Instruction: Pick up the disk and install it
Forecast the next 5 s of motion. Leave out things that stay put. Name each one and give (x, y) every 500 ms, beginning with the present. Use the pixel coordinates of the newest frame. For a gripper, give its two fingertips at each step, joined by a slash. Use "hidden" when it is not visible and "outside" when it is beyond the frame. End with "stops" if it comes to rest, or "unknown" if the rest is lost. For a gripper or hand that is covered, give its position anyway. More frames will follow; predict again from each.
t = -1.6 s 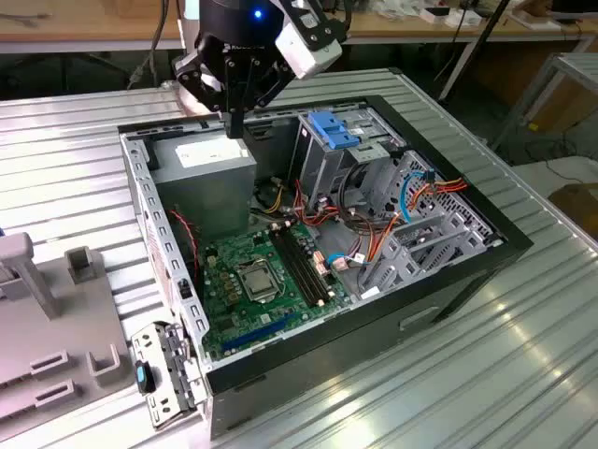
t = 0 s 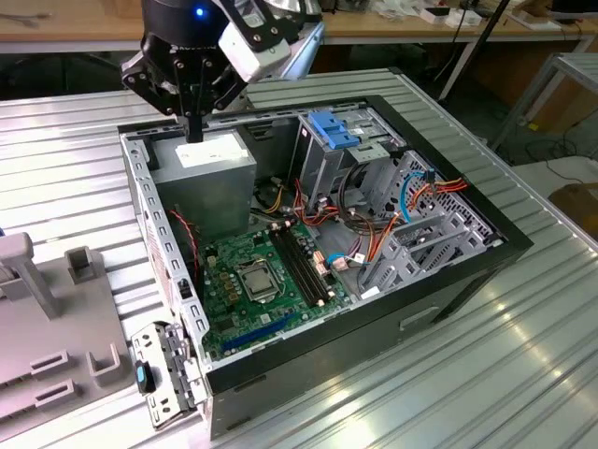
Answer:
gripper: (198, 141)/(197, 141) (188, 141)/(187, 141) (174, 143)/(174, 143) (158, 146)/(157, 146) (145, 147)/(144, 148) (131, 149)/(130, 150) (119, 151)/(118, 151) (107, 153)/(106, 153) (89, 155)/(89, 155) (70, 158)/(70, 158) (55, 160)/(54, 160)

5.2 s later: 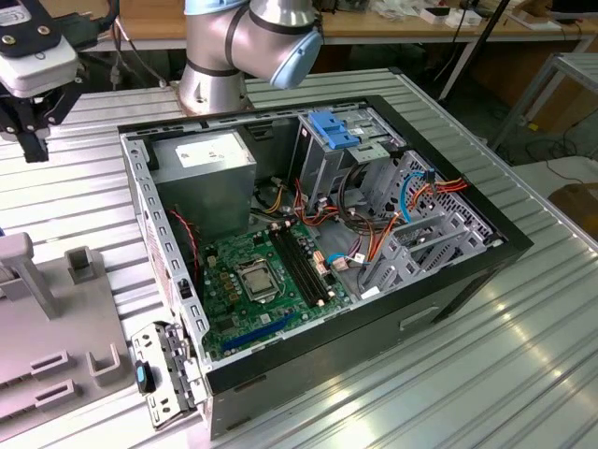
gripper: (43, 161)/(42, 161) (21, 159)/(21, 159) (2, 161)/(2, 161) outside outside outside outside outside outside outside outside

